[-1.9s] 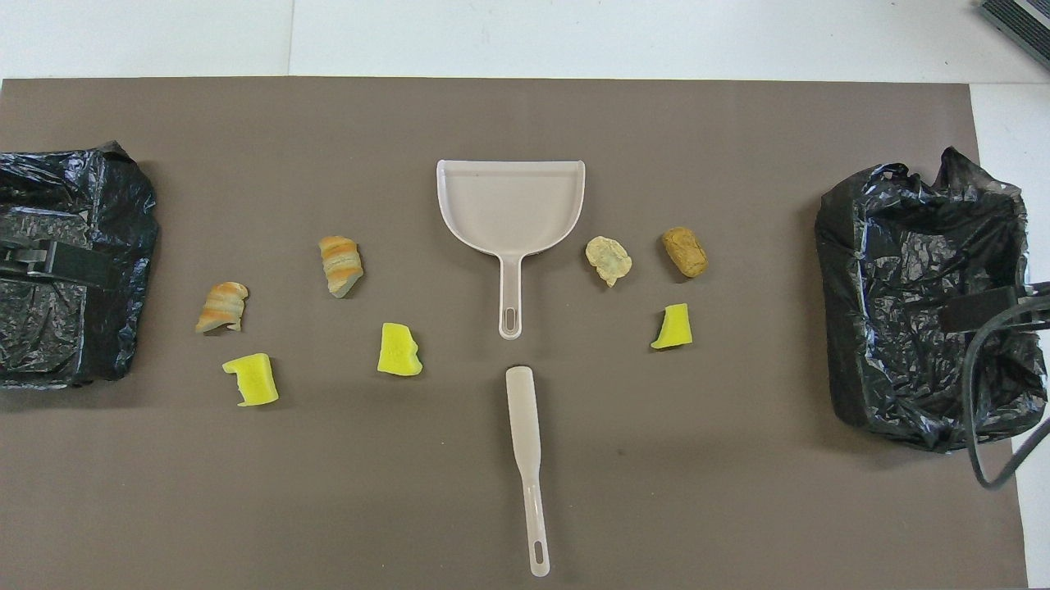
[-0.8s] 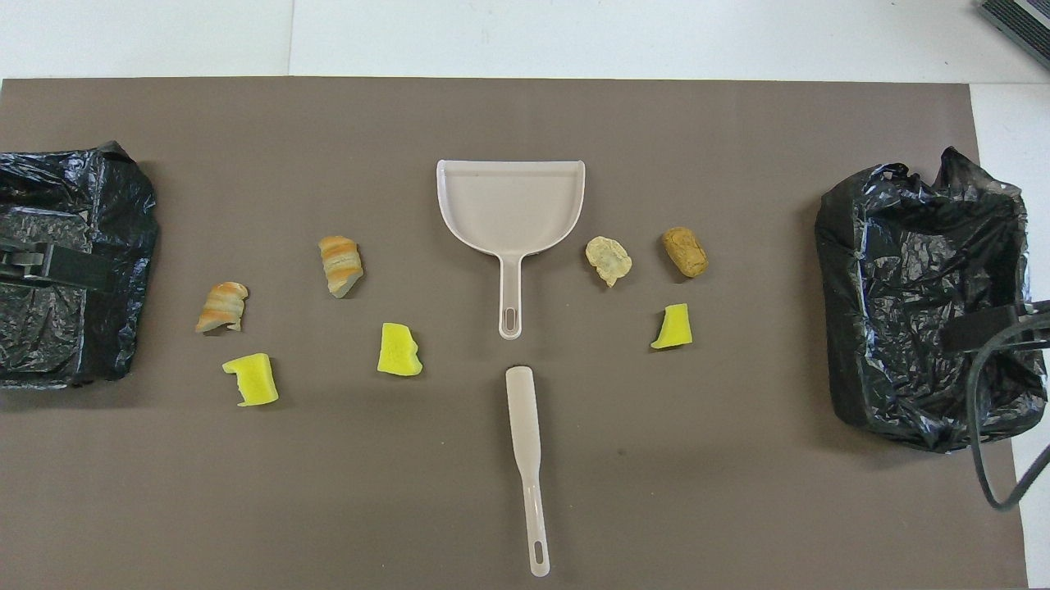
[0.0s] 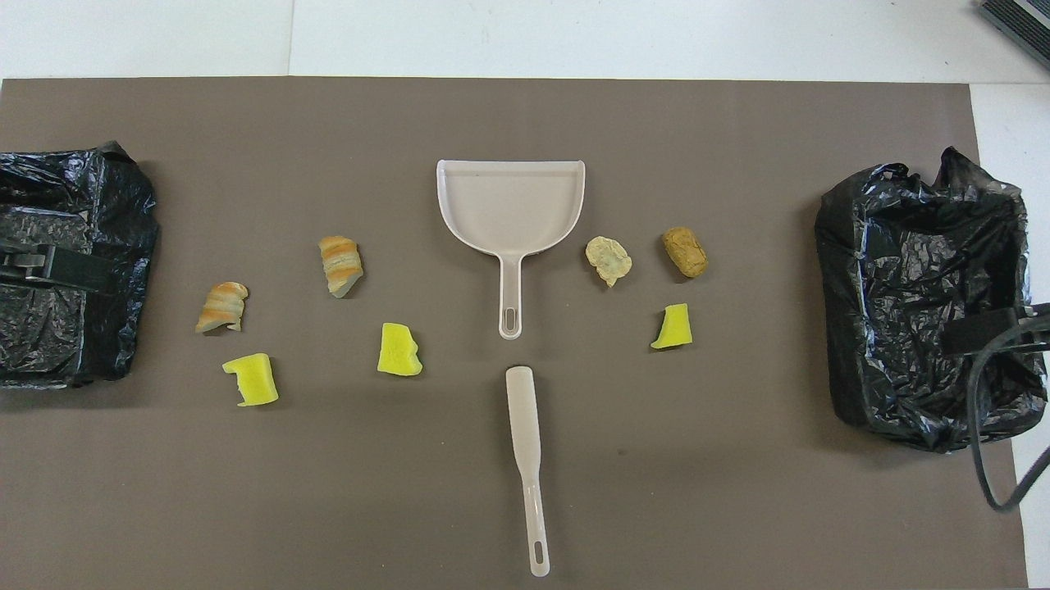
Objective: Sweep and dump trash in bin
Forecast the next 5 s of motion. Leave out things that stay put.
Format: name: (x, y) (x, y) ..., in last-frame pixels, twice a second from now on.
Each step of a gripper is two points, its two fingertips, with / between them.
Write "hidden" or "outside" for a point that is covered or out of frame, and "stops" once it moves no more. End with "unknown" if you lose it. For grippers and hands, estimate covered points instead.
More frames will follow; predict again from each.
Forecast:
robot's left gripper: (106, 282)/(15, 277) (124, 282)/(35, 275) (158, 272)/(73, 264) (182, 281)/(104, 273) (283, 333)/(213, 319) (373, 391)/(306, 375) (476, 460)/(411, 446) (523, 484)/(460, 470) (563, 498)/(502, 487) (561, 501)/(513, 494) (540, 503)/(521, 500)
robot's right gripper: (1047, 335)/(950, 342) (1047, 337)/(950, 344) (1048, 339)/(951, 346) (1040, 340)/(945, 347) (934, 289)/(846, 297) (729, 263)/(660, 265) (630, 259)/(565, 241) (563, 262)/(502, 247) (543, 287)/(482, 283) (553, 315)/(498, 317) (536, 317)/(515, 317)

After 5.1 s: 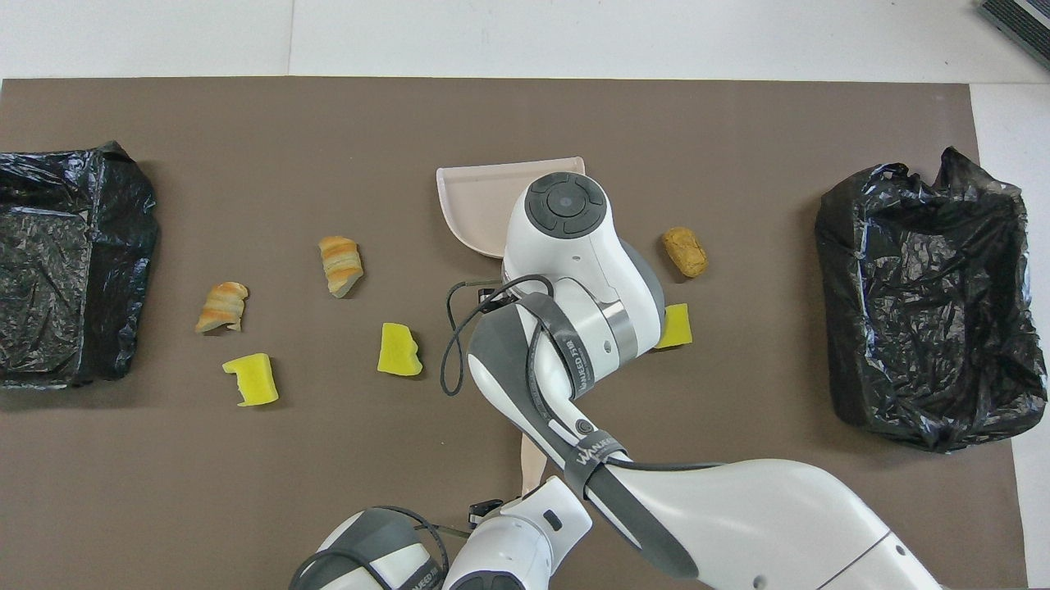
beige dustpan: (514, 221) (505, 209) (519, 207) (542, 255) (539, 281) (525, 291) (520, 293) stops
beige brush: (532, 467) (501, 472) (424, 453) (315, 388) (210, 346) (175, 335) (250, 337) (337, 332) (426, 344) (485, 370) (402, 360)
striped bread roll: (340, 265) (340, 265) (340, 265) (340, 265) (340, 265) (340, 265) (356, 261) (402, 248) (443, 240) (480, 261) (482, 262)
striped croissant piece: (221, 306) (221, 306) (221, 306) (221, 306) (221, 306) (231, 304) (289, 298) (377, 296) (432, 292) (456, 301) (451, 300)
blocky yellow sponge scrap: (399, 351) (399, 351) (399, 351) (399, 351) (399, 351) (399, 351) (399, 351) (399, 351) hidden (430, 326) (430, 326)
robot's left gripper: (538, 503)/(521, 501) (513, 512)/(496, 510) (443, 510)/(424, 512) (333, 428)/(313, 432) (211, 364)/(191, 367) (176, 367)/(156, 370) (272, 365)/(254, 367) (347, 363)/(329, 362) (428, 379)/(410, 376) (492, 409)/(474, 406) (417, 395)/(396, 397)
robot's right gripper: (536, 316)/(516, 317) (544, 301)/(525, 308) (643, 259)/(629, 273) (675, 266)/(670, 285) (660, 279)/(658, 299) (640, 280)/(640, 300) (637, 283)/(636, 303) stops

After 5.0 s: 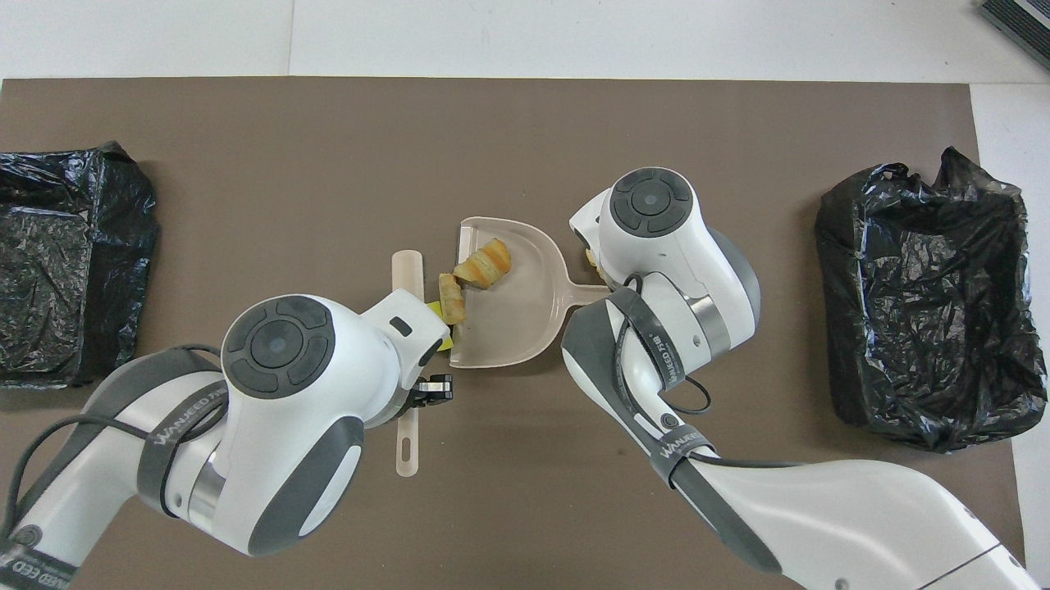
beige dustpan: (514, 293) (515, 293) (516, 293) (517, 293) (517, 293) (517, 293) (519, 292) (527, 287) (560, 261) (673, 236) (844, 247)
beige brush: (407, 359) (289, 384) (239, 450) (261, 444) (338, 404) (431, 385) (451, 385) (414, 382) (388, 371) (408, 387) (455, 445)
striped bread roll: (482, 262) (484, 262) (485, 264) (486, 264) (486, 262) (495, 257) (509, 249) (516, 246) (551, 217) (661, 188) (824, 195)
striped croissant piece: (451, 300) (451, 300) (454, 300) (454, 300) (461, 297) (493, 290) (534, 284) (540, 280) (575, 256) (689, 232) (858, 240)
L-shaped yellow sponge scrap: hidden hidden (253, 377) (270, 365) (358, 335) (457, 315) (497, 308) (498, 304) (526, 277) (632, 253) (796, 266)
blocky yellow sponge scrap: (430, 326) (430, 326) (430, 326) (430, 326) (446, 331) (492, 333) (531, 323) (534, 318) (564, 295) (674, 277) (842, 291)
robot's left gripper: (422, 395)/(402, 397) (317, 406)/(297, 415) (252, 472)/(232, 484) (282, 468)/(264, 477) (358, 428)/(340, 433) (463, 414)/(445, 416) (462, 418)/(444, 420) (418, 417)/(400, 420) (402, 399)/(384, 402) (412, 410)/(394, 415) (480, 487)/(462, 491)
robot's right gripper: (632, 287)/(631, 308) (633, 287)/(632, 307) (635, 286)/(634, 306) (635, 286)/(634, 306) (635, 286)/(634, 306) (636, 286)/(634, 306) (635, 286)/(634, 306) (640, 285)/(638, 306) (679, 265)/(676, 286) (801, 254)/(795, 277) (1032, 277)/(1028, 302)

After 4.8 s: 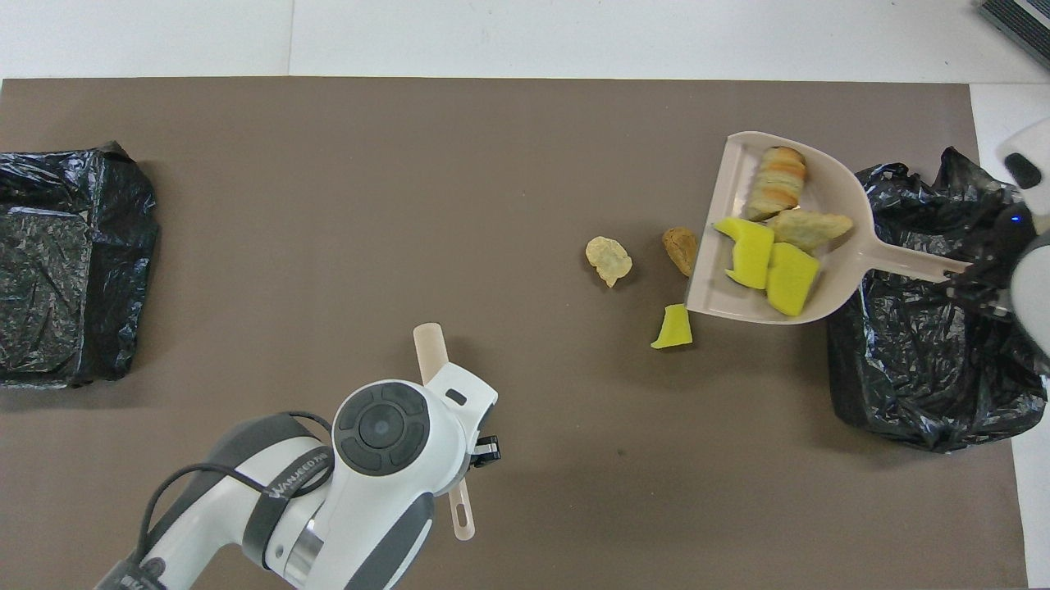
beige dustpan: (794, 234) (941, 272) (1015, 319) (1020, 327) (1020, 306) (1035, 291) (1048, 280) (1043, 268) (1043, 248) (1009, 210) (851, 184)
beige brush: (446, 426) (473, 483) stops
striped bread roll: (776, 182) (918, 220) (978, 268) (967, 278) (943, 264) (904, 255) (886, 254) (886, 254) (886, 254) (886, 254) hidden
striped croissant piece: (807, 228) (957, 262) (1019, 299) (1015, 301) (984, 291) (925, 288) (896, 288) (896, 288) (896, 288) (896, 288) hidden
L-shaped yellow sponge scrap: (746, 252) (893, 292) (963, 337) (973, 347) (936, 335) (924, 329) (927, 329) (927, 329) (927, 330) (927, 331) hidden
blocky yellow sponge scrap: (791, 279) (941, 315) (1019, 354) (1031, 357) (1004, 346) (1007, 337) (1022, 328) (961, 335) (900, 349) (899, 352) hidden
robot's left gripper: (464, 461)/(445, 465) (492, 515)/(474, 519) (486, 519)/(466, 523) (472, 461)/(409, 476) (349, 369)/(281, 379) (232, 318)/(159, 321) (169, 290)/(85, 292) (167, 271)/(82, 272) (146, 265)/(58, 267) (138, 285)/(47, 284) (133, 284)/(42, 283)
robot's right gripper: (956, 264)/(951, 289) outside outside outside outside outside outside outside outside outside (960, 279)/(934, 298)

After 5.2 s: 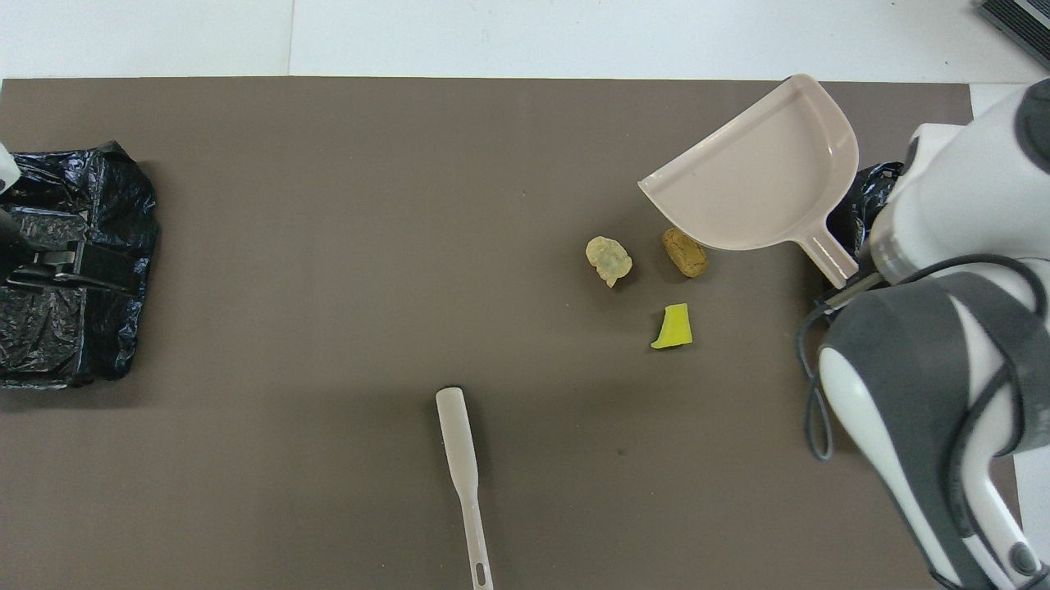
beige dustpan: (769, 179) (615, 174) (506, 183) (476, 201) (469, 215) stops
beige brush: (466, 485) (466, 485) (466, 485) (466, 485) (466, 485) (466, 485) (466, 485) (466, 485) (466, 485) (468, 482) (493, 465)
robot's left gripper: (129, 283)/(37, 282) (126, 284)/(35, 279) (125, 274)/(33, 268) (125, 274)/(33, 268) (126, 275)/(35, 269) (160, 261)/(74, 253) (261, 223)/(189, 212) (364, 208)/(299, 203) (454, 247)/(392, 241) (502, 279)/(442, 283) (490, 278)/(461, 282)
robot's right gripper: (872, 290)/(846, 304) (629, 283)/(605, 286) (524, 285)/(501, 285) (492, 302)/(470, 302) (489, 304)/(456, 304) (509, 309)/(444, 311) (509, 433)/(440, 446) (510, 508)/(448, 526) (516, 545)/(455, 563) (494, 554)/(476, 560) (510, 539)/(492, 543)

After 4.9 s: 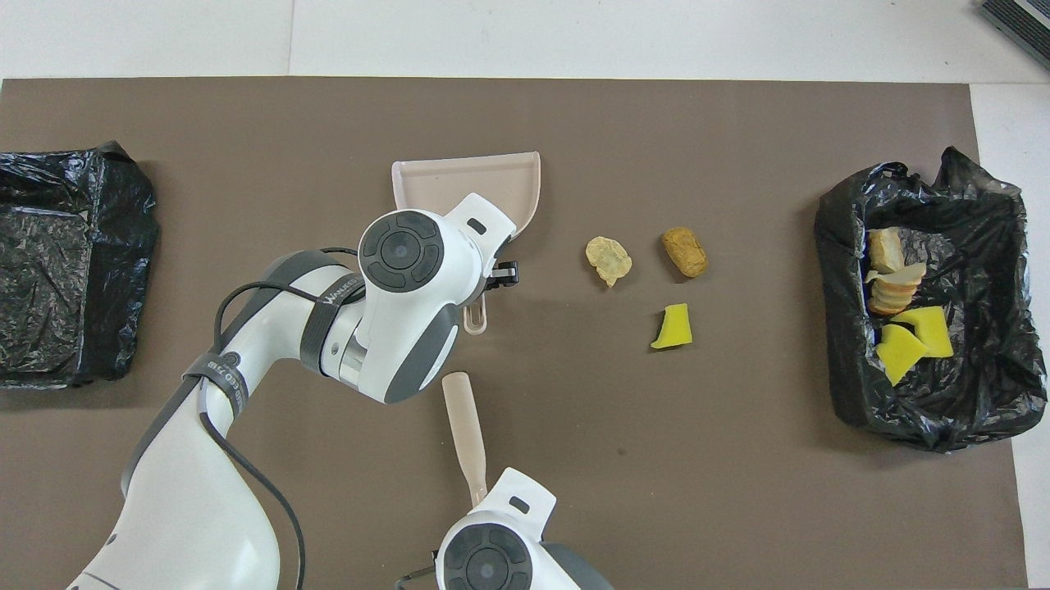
beige dustpan: (469, 215) (442, 192) (385, 164) (387, 190) (414, 259) (465, 298) (501, 317) (517, 320) (526, 322) (531, 336) (539, 355)
beige brush: (474, 470) (572, 434) (690, 344) (722, 295) (698, 303) (666, 318) (604, 335) (566, 344) (623, 360) (670, 378) (652, 399)
small yellow sponge wedge: (673, 328) (673, 328) (673, 328) (673, 328) (673, 328) (657, 336) hidden hidden (638, 347) (638, 347) (602, 353)
pale pastry chunk: (609, 259) (609, 259) (609, 259) (609, 259) (609, 259) (592, 259) (558, 252) (516, 246) (480, 227) stops
golden brown nugget: (684, 251) (684, 251) (684, 251) (683, 252) (661, 267) (632, 279) (565, 292) (509, 306) (498, 311) (504, 323) (512, 341)
robot's left gripper: (496, 278)/(455, 282) (452, 252)/(432, 254) (350, 226)/(329, 220) (326, 238)/(311, 223) (320, 285)/(315, 267) (392, 326)/(388, 307) (419, 340)/(416, 320) (434, 341)/(431, 321) (435, 338)/(433, 318) (434, 341)/(433, 321) (452, 372)/(451, 352)
robot's right gripper: (499, 542)/(482, 546) (595, 524)/(575, 527) (719, 420)/(699, 423) (761, 345)/(744, 350) (733, 364)/(716, 368) (683, 387)/(667, 389) (636, 400)/(619, 403) (566, 420)/(549, 423) (661, 433)/(643, 438) (733, 453)/(715, 457) (676, 472)/(659, 475)

